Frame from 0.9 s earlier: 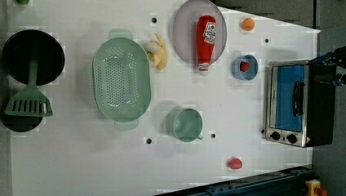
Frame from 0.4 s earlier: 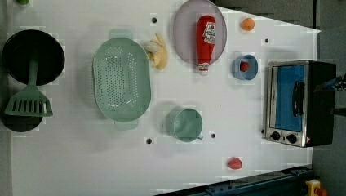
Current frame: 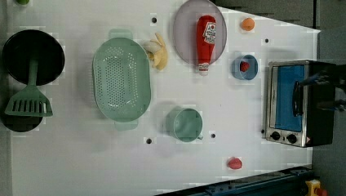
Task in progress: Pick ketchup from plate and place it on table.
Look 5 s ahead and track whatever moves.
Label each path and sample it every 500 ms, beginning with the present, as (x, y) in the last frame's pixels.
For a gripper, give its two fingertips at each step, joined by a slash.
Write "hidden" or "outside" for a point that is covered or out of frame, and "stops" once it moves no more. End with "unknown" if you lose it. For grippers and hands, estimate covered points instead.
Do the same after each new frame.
red ketchup bottle: (205, 42) (205, 42) (205, 42) (205, 42) (205, 42) (205, 40) (211, 40) (237, 39) (263, 39) (256, 67) (243, 101)
black robot gripper: (298, 84)/(317, 106) (253, 76)/(271, 92) (226, 65)/(244, 74) (207, 54)/(225, 60) (198, 47)/(216, 51) (195, 41)/(211, 45) (201, 41)/(216, 44) (227, 38)/(242, 42) (253, 36)/(267, 41) (247, 64)/(261, 69) (235, 99)/(248, 102)

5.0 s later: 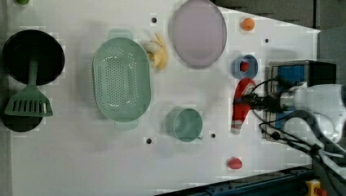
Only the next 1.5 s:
red ketchup bottle: (242, 103) (231, 110) (224, 114) (224, 114)
black robot gripper: (234, 101)/(247, 105) (226, 104)/(239, 110) (232, 97)/(246, 107) (247, 85)/(263, 98)

